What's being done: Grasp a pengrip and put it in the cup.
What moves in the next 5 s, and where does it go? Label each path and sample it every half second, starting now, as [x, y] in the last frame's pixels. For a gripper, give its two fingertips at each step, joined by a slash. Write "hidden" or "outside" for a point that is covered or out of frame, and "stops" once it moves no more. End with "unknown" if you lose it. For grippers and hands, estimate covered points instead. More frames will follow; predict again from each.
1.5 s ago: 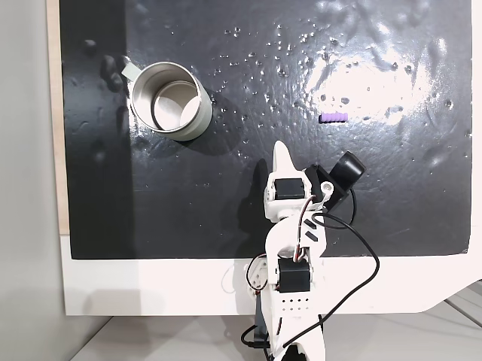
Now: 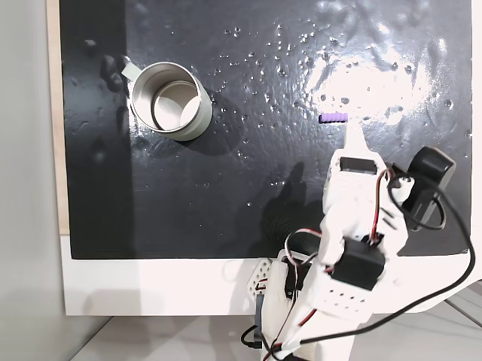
gripper: [353, 151]/[358, 129] [360, 139]/[364, 112] [354, 136]/[353, 111] [348, 130]/[346, 108] [339, 129]/[337, 116] [344, 125]/[344, 125] [362, 119]/[362, 118] [320, 83]/[320, 82] [216, 66]/[216, 65] [169, 93]/[168, 92] [171, 92]/[150, 64]

